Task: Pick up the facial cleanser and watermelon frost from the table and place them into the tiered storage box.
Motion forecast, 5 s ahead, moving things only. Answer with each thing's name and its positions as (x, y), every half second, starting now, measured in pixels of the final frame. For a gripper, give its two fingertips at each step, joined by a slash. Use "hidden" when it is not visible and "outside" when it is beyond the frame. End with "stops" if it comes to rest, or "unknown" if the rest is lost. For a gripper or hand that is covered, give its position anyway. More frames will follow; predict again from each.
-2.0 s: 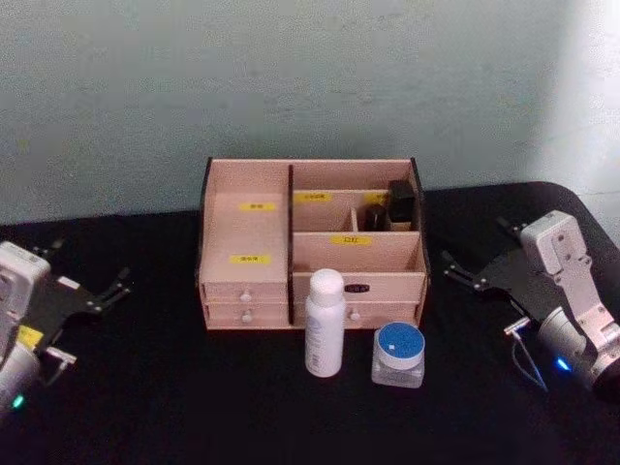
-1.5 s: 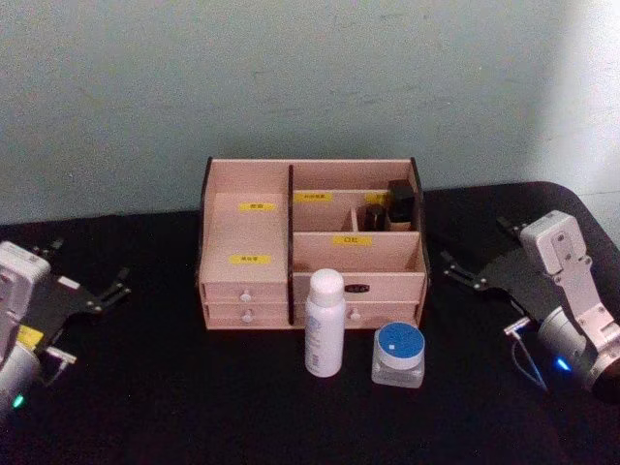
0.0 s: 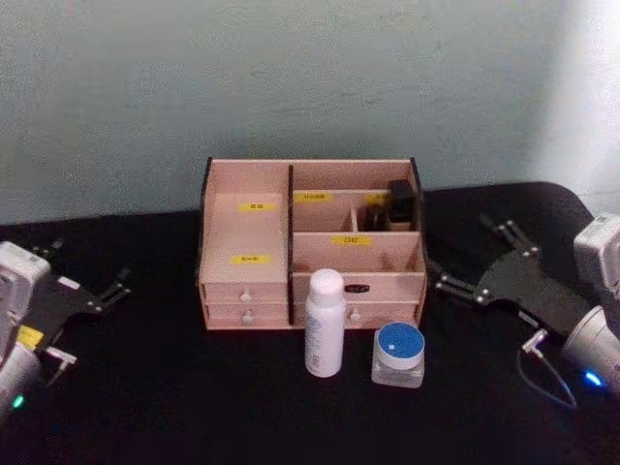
white spray bottle: (325, 324) (325, 324) (325, 324) (325, 324) (325, 324) (325, 324) (325, 324) (325, 323) (326, 322) (327, 309) (331, 244)
robot's right gripper: (432, 264)/(480, 222) (376, 316)/(414, 265) (339, 335)/(371, 283) (312, 328)/(344, 280) (302, 326)/(335, 281) (301, 332)/(333, 287) (301, 332)/(333, 287) (305, 324)/(328, 293) (307, 321)/(326, 294) (309, 315)/(328, 287) (309, 234)/(331, 208)

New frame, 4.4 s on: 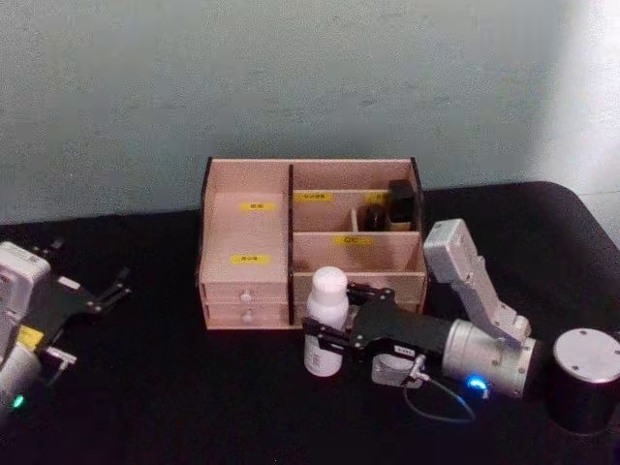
white spray bottle: (326, 322) (330, 257) (334, 193) (338, 173) (336, 183) (335, 198) (334, 205) (333, 208) (328, 207) stops
robot's right gripper: (308, 321)/(326, 293) (309, 254)/(329, 227) (316, 181)/(342, 159) (320, 165)/(347, 147) (319, 175)/(345, 156) (316, 193)/(341, 174) (316, 202)/(340, 184) (316, 203)/(340, 185) (309, 208)/(347, 180) (311, 203)/(353, 171) (343, 222)/(383, 181)

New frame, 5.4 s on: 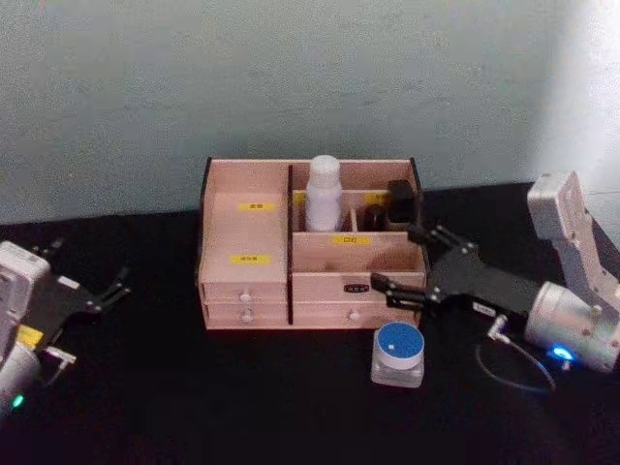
clear jar with blue lid: (398, 356) (398, 356) (398, 356) (398, 356) (398, 356) (398, 356) (398, 356) (398, 356) (398, 356) (383, 341) (351, 307)
robot's right gripper: (376, 277)/(412, 232) (390, 329)/(424, 284) (388, 353)/(421, 310) (386, 358)/(418, 315) (385, 363)/(417, 321) (386, 366)/(418, 324) (386, 365)/(418, 324) (389, 360)/(414, 328) (390, 359)/(412, 329) (387, 358)/(409, 328) (332, 304)/(353, 269)

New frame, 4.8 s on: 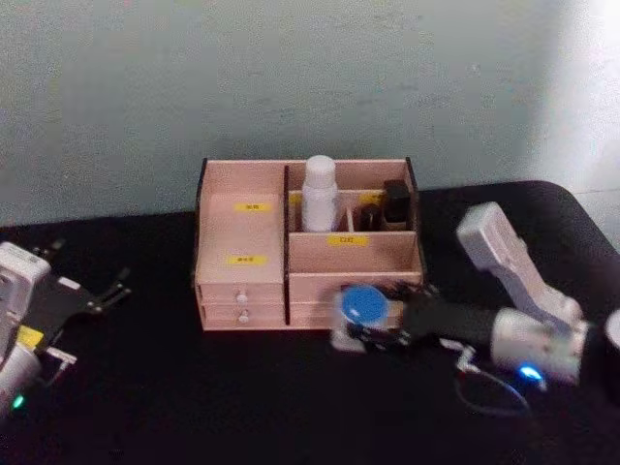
clear jar with blue lid: (360, 320) (336, 288) (318, 266) (291, 246) (263, 228) (250, 225) stops
robot's right gripper: (351, 325)/(372, 291) (328, 294)/(350, 260) (310, 272)/(333, 238) (283, 252)/(306, 219) (253, 231)/(277, 202) (239, 228)/(264, 201) (238, 225)/(264, 200) (238, 225)/(265, 199) (234, 230)/(270, 195) (249, 213)/(286, 175) (316, 286)/(342, 236)

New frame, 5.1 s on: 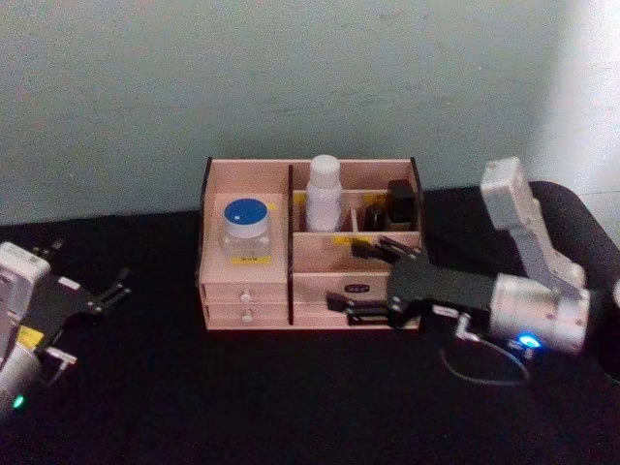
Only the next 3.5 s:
robot's right gripper: (335, 300)/(360, 250) (439, 232)/(487, 203) (472, 230)/(531, 212) (449, 256)/(506, 237) stops

